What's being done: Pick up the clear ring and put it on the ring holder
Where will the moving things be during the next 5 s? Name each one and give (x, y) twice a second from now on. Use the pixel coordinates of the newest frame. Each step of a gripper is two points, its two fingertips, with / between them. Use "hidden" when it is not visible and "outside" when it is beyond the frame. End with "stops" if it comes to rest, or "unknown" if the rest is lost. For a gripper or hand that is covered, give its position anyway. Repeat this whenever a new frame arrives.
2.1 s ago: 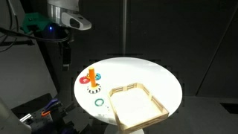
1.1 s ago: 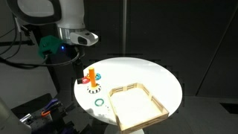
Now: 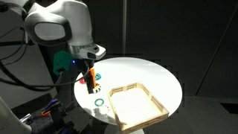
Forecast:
gripper: (91, 93)/(87, 82) (97, 100)/(93, 88) (103, 107)/(99, 95) (104, 111)/(100, 100) (106, 113)/(101, 102) (107, 112)/(102, 102) (107, 113)/(103, 102) (108, 114)/(104, 104) stops

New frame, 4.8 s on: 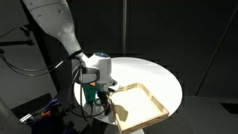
clear ring: (102, 111) (102, 111) (102, 111) (102, 111) (102, 111) (102, 111) (102, 108) (101, 96) (100, 84) (98, 74) (96, 67)
gripper: (107, 115)/(103, 105) (107, 112)/(103, 102) (107, 111)/(103, 100) (105, 115)/(101, 104) (106, 116)/(102, 105) (105, 117)/(102, 106) (107, 117)/(103, 106) (106, 105)/(102, 95) (104, 90)/(100, 82) (102, 78)/(98, 70) (101, 70)/(96, 63)

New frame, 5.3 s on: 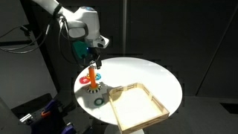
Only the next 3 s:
clear ring: (94, 65) (93, 66) (92, 68) (90, 69) (92, 74) (94, 87) (94, 87)
gripper: (98, 69)/(94, 62) (96, 69)/(92, 62) (94, 71)/(91, 64) (94, 73)/(89, 66) (96, 73)/(91, 67) (95, 74)/(90, 68) (96, 75)/(91, 68)

